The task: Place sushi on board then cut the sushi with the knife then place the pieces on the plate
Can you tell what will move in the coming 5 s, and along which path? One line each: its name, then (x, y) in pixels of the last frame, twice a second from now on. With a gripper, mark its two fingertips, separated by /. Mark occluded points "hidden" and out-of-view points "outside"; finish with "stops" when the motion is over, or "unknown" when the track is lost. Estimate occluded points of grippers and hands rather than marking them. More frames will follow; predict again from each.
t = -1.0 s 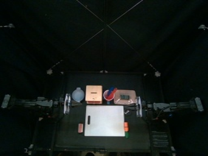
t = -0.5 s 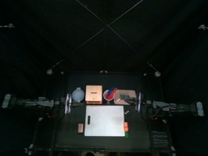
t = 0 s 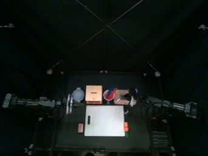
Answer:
dark green sushi roll: (125, 97) (125, 97) (125, 97) (125, 97) (125, 97) (125, 97) (125, 97) (123, 99) (119, 102) (116, 105) (114, 108)
right gripper: (120, 95)/(120, 99) (121, 94)/(120, 99) (122, 94)/(121, 99) (123, 94)/(122, 100) (124, 94)/(123, 100) (125, 95)/(124, 99) (125, 95)/(124, 99) (124, 97)/(123, 101) (119, 100)/(119, 104) (117, 104)/(116, 107) (116, 107)/(113, 110)

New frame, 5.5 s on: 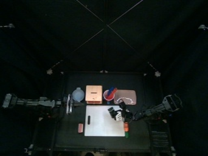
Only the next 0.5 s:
dark green sushi roll: (112, 112) (108, 115)
right gripper: (115, 111)/(111, 113) (110, 115)/(106, 116)

